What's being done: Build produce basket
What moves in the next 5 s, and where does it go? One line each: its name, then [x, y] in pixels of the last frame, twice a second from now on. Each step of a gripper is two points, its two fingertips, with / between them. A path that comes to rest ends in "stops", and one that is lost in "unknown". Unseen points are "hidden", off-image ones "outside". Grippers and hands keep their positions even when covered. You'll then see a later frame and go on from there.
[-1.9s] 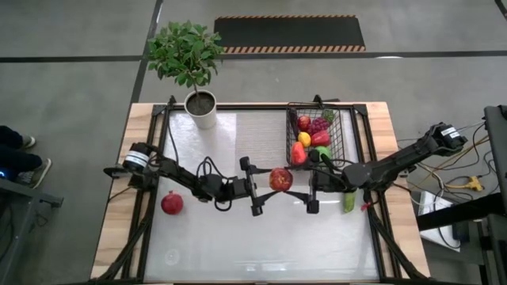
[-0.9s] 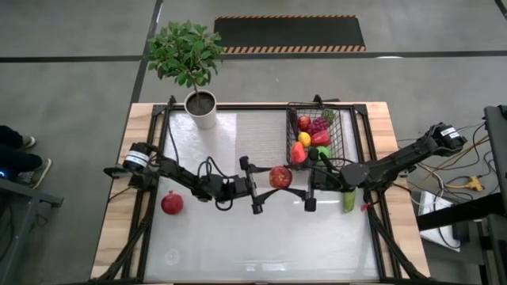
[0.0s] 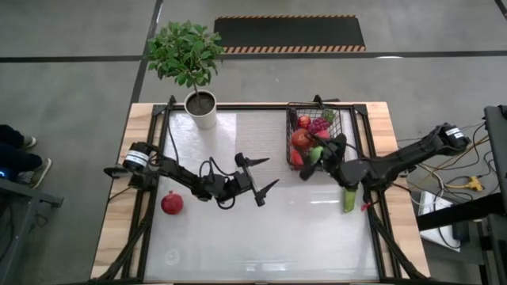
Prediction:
mottled red pomegranate: [301, 140] [309, 137] [309, 139] [309, 140] [308, 141] [310, 142] [311, 143] stops
robot's left gripper: [270, 159]/[279, 178] [270, 159]/[279, 178] [268, 157]/[278, 176] [268, 157]/[278, 176] [268, 157]/[278, 176] [268, 157]/[277, 176] [263, 154]/[273, 174] [248, 151]/[258, 171] stops
robot's right gripper: [296, 146]/[308, 135] [304, 138]/[316, 133] [303, 142]/[315, 136] [303, 142]/[315, 137] [301, 143]/[316, 137] [301, 140]/[314, 133] [304, 133]/[306, 132] [305, 131]/[305, 131] [311, 135]/[311, 135] [307, 130]/[307, 130] [311, 138]/[311, 137]

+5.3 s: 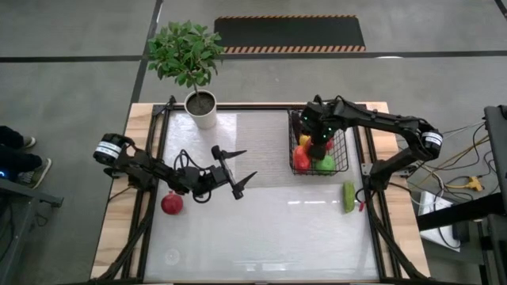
robot's left gripper: [247, 152]/[257, 171] [246, 151]/[256, 170] [246, 151]/[256, 170] [249, 156]/[258, 175] [242, 169]/[251, 184] [210, 191]/[225, 200] [181, 203]/[200, 207] [185, 205]/[204, 207] [176, 203]/[197, 204] [162, 202]/[184, 204] [163, 203]/[184, 204]
robot's right gripper: [314, 143]/[314, 143] [317, 147]/[317, 147] [316, 145]/[316, 145] [315, 148]/[315, 148] [309, 162]/[309, 162] [299, 168]/[299, 168] [296, 171]/[296, 171] stops

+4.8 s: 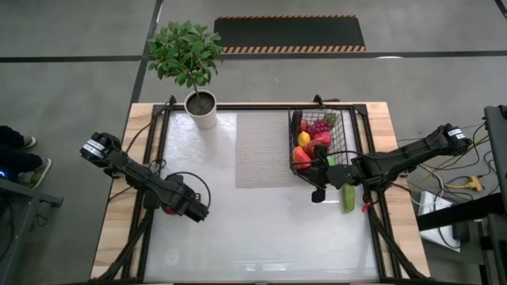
red pomegranate: [172, 203] [173, 202] [193, 192] [227, 180] [254, 190] [258, 186] [268, 187] [277, 184] stops
robot's left gripper: [162, 202]/[183, 203] [163, 202]/[183, 203] [182, 192]/[199, 195] [230, 174]/[240, 190] [257, 185]/[260, 206] [255, 177]/[259, 198] [264, 178]/[269, 199] [275, 175]/[278, 195] stops
robot's right gripper: [296, 171]/[296, 171] [296, 171]/[296, 171] [296, 172]/[296, 171] [291, 180]/[291, 179] [292, 185]/[291, 185] [289, 192]/[287, 173] [274, 195]/[273, 172] [283, 192]/[282, 169] [288, 202]/[287, 178] [283, 197]/[285, 174] [281, 198]/[283, 176]

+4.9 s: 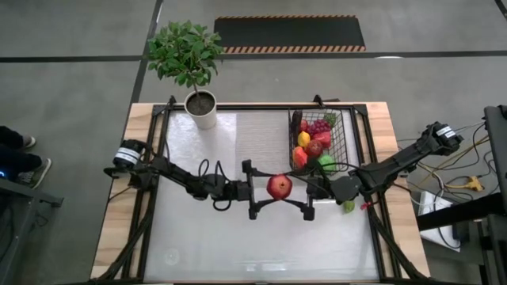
red pomegranate: [279, 187] [279, 187] [278, 187] [284, 169] [296, 142] [305, 137] [302, 137] stops
robot's left gripper: [277, 177]/[279, 197] [277, 175]/[279, 198] [276, 175]/[279, 199] [268, 164]/[275, 187] stops
robot's right gripper: [281, 198]/[283, 175] [281, 196]/[283, 178] [281, 196]/[282, 178] [282, 184]/[286, 166] [293, 148]/[302, 137] [300, 141]/[312, 133] [296, 140]/[308, 133] [295, 139]/[307, 134] [293, 142]/[308, 135] [295, 142]/[309, 135] [299, 140]/[313, 133]

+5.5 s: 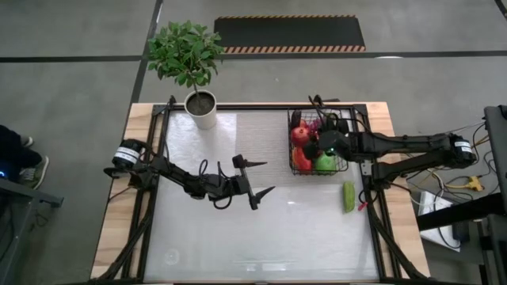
robot's right gripper: [307, 134]/[314, 129] [304, 128]/[305, 128] [301, 129]/[301, 129] [301, 129]/[301, 129] [302, 130]/[302, 130] [304, 128]/[304, 128] [309, 135]/[309, 135] [312, 189]/[312, 189] [348, 199]/[348, 199] [343, 200]/[350, 196] [346, 201]/[358, 197]

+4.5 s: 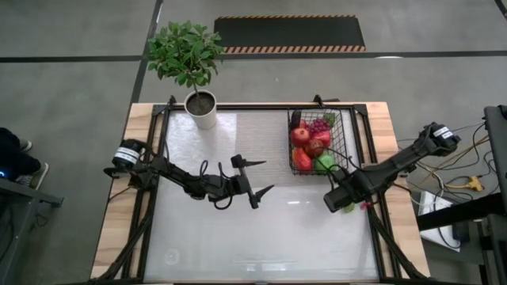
green cucumber: [349, 196] hidden hidden hidden [328, 219] [312, 202] [307, 167] [307, 155] stops
robot's left gripper: [266, 162]/[274, 184] [266, 162]/[274, 184] [266, 162]/[274, 184] [266, 162]/[274, 184] [266, 160]/[274, 182] [261, 154]/[271, 178] [257, 152]/[267, 176] [256, 156]/[266, 180] stops
robot's right gripper: [343, 200]/[350, 196] [346, 201]/[358, 197] [345, 201]/[356, 197] [348, 202]/[355, 200] [337, 218]/[342, 213] [309, 207]/[312, 200] [312, 171]/[312, 163] [314, 158]/[312, 150] [313, 162]/[311, 155] [312, 163]/[309, 155] [309, 162]/[306, 151]

